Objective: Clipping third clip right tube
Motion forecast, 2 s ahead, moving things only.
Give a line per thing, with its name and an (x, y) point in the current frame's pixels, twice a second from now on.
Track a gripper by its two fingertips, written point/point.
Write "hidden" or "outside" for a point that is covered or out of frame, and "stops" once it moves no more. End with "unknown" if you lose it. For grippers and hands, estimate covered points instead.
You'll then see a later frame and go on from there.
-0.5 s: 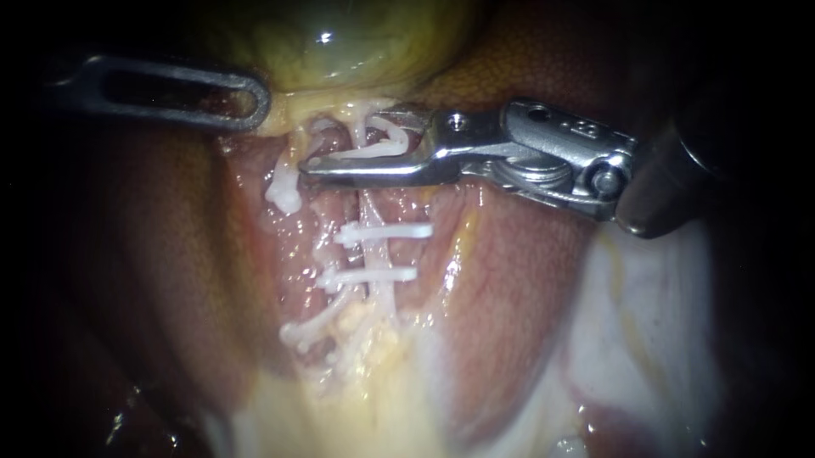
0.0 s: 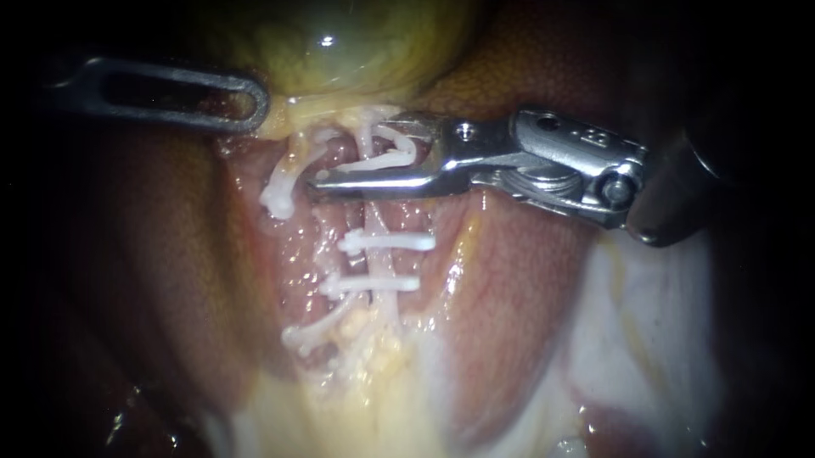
white surgical clip: (379, 151) (376, 181) (372, 190) (392, 178) (397, 181)
right gripper: (309, 183)/(368, 122) (302, 218)/(332, 150) (299, 230)/(315, 156) (322, 208)/(326, 152) (330, 214)/(331, 159)

